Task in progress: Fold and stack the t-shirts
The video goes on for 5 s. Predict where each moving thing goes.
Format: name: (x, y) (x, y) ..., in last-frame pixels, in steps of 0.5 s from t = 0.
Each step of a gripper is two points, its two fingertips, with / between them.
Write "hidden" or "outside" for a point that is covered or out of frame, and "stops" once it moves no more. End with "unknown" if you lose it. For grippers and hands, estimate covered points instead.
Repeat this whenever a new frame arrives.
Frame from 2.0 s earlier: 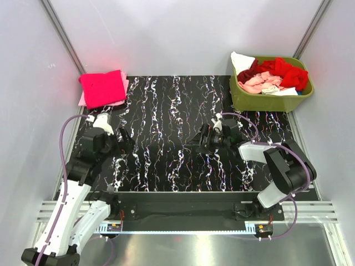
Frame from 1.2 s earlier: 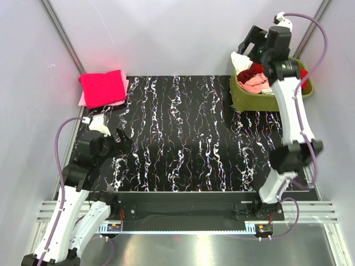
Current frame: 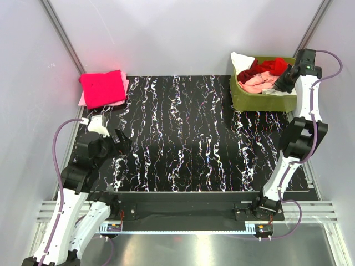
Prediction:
cream t-shirt: (278, 91) (274, 77) (269, 71) (252, 134) (234, 172) (213, 174) (190, 174) (190, 174) (190, 174) (186, 170) (180, 163)
robot's left gripper: (111, 143)/(131, 140) (111, 143)/(131, 140) (111, 143)/(131, 140) (111, 143)/(131, 140) (125, 145)/(143, 145) (117, 144)/(135, 143) (108, 148)/(129, 146) (125, 149)/(144, 147) (131, 165)/(148, 159) (140, 171)/(150, 167) (134, 144)/(134, 144)
robot's right gripper: (274, 88)/(274, 88) (275, 31)/(275, 31) outside (285, 30)/(285, 30) (260, 112)/(260, 112) (161, 95)/(161, 95) (165, 102)/(180, 105) (198, 171)/(215, 172) (205, 203)/(212, 202) (197, 176)/(197, 176) (217, 151)/(217, 151)

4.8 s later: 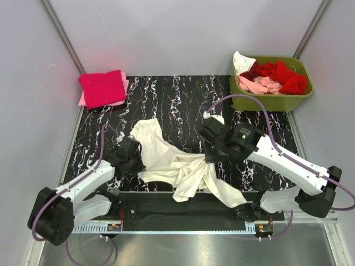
cream t-shirt: (180, 165) (179, 159) (177, 153) (176, 149) (176, 149) (176, 148) (173, 146) (169, 147) (168, 147) (163, 143) (157, 131)
robot's left gripper: (144, 168)/(144, 168) (112, 124)/(117, 122) (141, 139)/(157, 137) (181, 173)/(198, 180) (191, 181)/(205, 188) (181, 177)/(181, 177) (131, 141)/(131, 141) (129, 149)/(129, 149) (130, 150)/(130, 150) (129, 150)/(129, 150) (97, 102)/(97, 102)
robot's right gripper: (207, 160)/(207, 160) (210, 135)/(228, 138) (211, 152)/(229, 155) (225, 147)/(242, 156) (227, 147)/(243, 157) (223, 156)/(237, 168) (213, 183)/(229, 191) (200, 186)/(212, 187) (200, 194)/(209, 194) (203, 191)/(203, 191) (224, 80)/(224, 80)

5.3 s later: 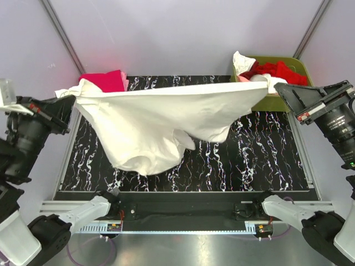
cream t-shirt: (161, 119) (171, 142) (181, 148) (182, 157) (181, 154) (180, 148) (177, 134) stops
robot's left gripper: (71, 94)/(71, 94) (69, 91)/(69, 91) (119, 74)/(139, 72) (117, 116)/(138, 113) (126, 143)/(143, 140) (133, 125)/(146, 123) (135, 107)/(150, 106) (116, 112)/(136, 107) (132, 178)/(147, 171) (132, 190)/(143, 182) (135, 190)/(135, 189)
robot's right gripper: (277, 81)/(277, 81) (285, 88)/(285, 88) (226, 71)/(240, 83) (229, 91)/(245, 103) (201, 122)/(216, 127) (197, 114)/(212, 119) (201, 102)/(214, 109) (200, 102)/(215, 108) (200, 143)/(216, 147) (202, 148)/(217, 153) (204, 149)/(220, 154)

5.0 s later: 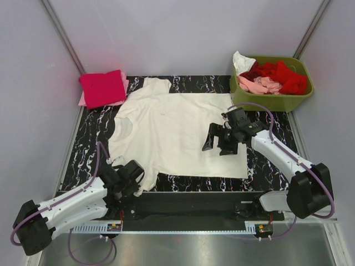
cream t-shirt: (177, 135) (177, 135) (177, 135) (177, 135) (177, 135) (179, 136) (180, 136) (178, 130) (178, 128) stops
robot's left gripper: (135, 190)/(136, 189) (136, 178)/(136, 177) (135, 176)/(136, 176) (134, 172)/(135, 172) (130, 170)/(131, 170) (129, 175)/(130, 174) (134, 173)/(135, 173) (135, 138)/(136, 138) (136, 126)/(137, 126) (133, 118)/(139, 117) (110, 136)/(123, 129)
robot's right gripper: (203, 149)/(219, 153) (230, 167)/(246, 179) (237, 173)/(247, 184) (243, 173)/(247, 177) (244, 172)/(244, 172) (249, 161)/(249, 161) (249, 162)/(249, 162) (242, 138)/(242, 138) (247, 133)/(247, 133) (243, 132)/(245, 134) (249, 124)/(261, 139)

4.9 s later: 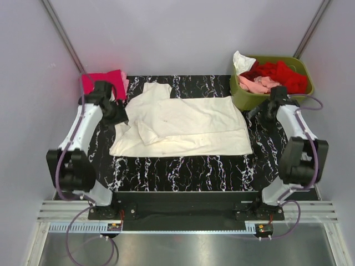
cream t-shirt: (178, 126) (178, 126) (178, 126) (179, 129) (179, 133) (180, 137) stops
robot's left gripper: (113, 128)/(127, 124) (114, 160)/(125, 149) (112, 159)/(121, 150) (110, 150)/(110, 150) (108, 158)/(110, 155) (105, 149)/(112, 142) (124, 159)/(126, 157) (123, 161)/(125, 159) (122, 161)/(124, 159) (121, 161)/(123, 159) (115, 153)/(120, 148)
robot's right gripper: (250, 120)/(262, 134) (244, 144)/(253, 156) (248, 150)/(248, 150) (250, 151)/(250, 151) (255, 156)/(257, 159) (229, 130)/(244, 140) (153, 156)/(154, 156) (147, 168)/(148, 168) (153, 146)/(154, 147) (177, 110)/(186, 113) (146, 147)/(158, 144)

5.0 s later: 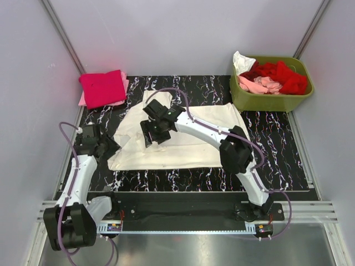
robot's left gripper: (114, 152)/(120, 147) (107, 147)/(115, 141) (106, 147)/(114, 142) (106, 148)/(114, 143) (106, 148)/(114, 143) (111, 153)/(121, 145) (112, 154)/(123, 144) (105, 148)/(115, 138) (115, 148)/(115, 148) (107, 157)/(107, 157) (103, 138)/(112, 130)
robot's right gripper: (147, 146)/(158, 143) (146, 148)/(156, 144) (149, 149)/(149, 149) (165, 130)/(165, 130) (169, 127)/(180, 126) (184, 126)/(196, 126) (198, 141)/(211, 142) (197, 142)/(209, 144) (210, 148)/(221, 152) (215, 145)/(225, 151) (211, 136)/(220, 140)

